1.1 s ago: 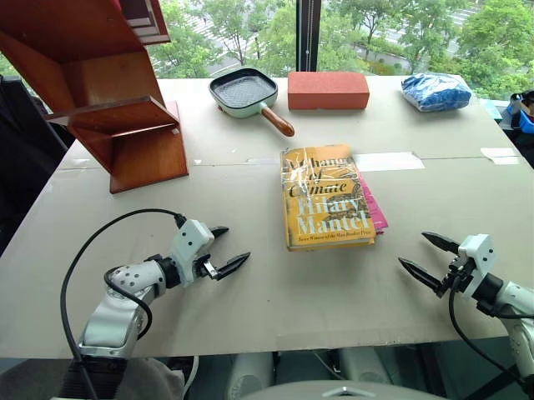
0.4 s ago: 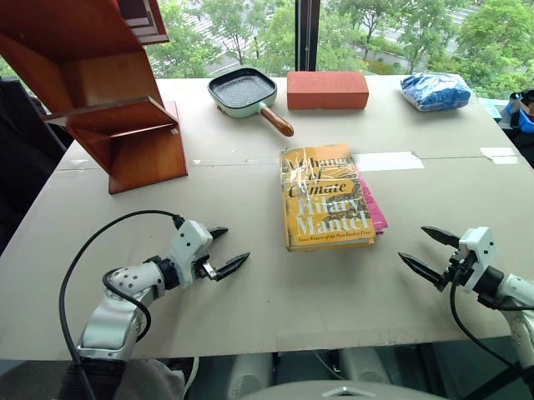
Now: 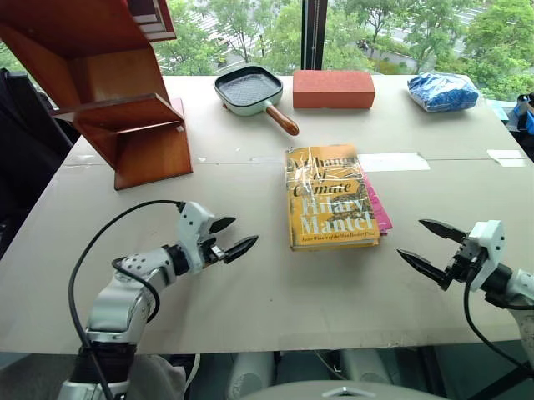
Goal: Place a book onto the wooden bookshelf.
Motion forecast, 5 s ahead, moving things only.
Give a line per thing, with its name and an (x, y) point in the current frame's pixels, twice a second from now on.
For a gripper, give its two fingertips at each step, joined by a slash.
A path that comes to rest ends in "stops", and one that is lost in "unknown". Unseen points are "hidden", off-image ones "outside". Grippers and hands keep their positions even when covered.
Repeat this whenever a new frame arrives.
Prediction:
yellow book: (327, 198) (328, 197) (335, 195) (292, 132) (231, 77) (172, 46) (133, 73) (108, 78) (111, 82) stops
left gripper: (236, 218)/(259, 236) (289, 221)/(303, 221) (299, 223)/(307, 218) (267, 167)/(271, 160) (207, 103)/(207, 83) (154, 66)/(151, 38) (123, 89)/(119, 64) (97, 97)/(92, 64) (127, 108)/(106, 56) (201, 151)/(187, 127) (241, 212)/(267, 233)
right gripper: (418, 220)/(396, 249) (420, 203)/(403, 243) (415, 193)/(396, 238) (403, 163)/(385, 208) (374, 118)/(354, 160) (353, 86)/(331, 125) (347, 89)/(325, 125) (346, 92)/(324, 127) (346, 94)/(325, 128) (367, 137)/(347, 167) (401, 199)/(379, 225)

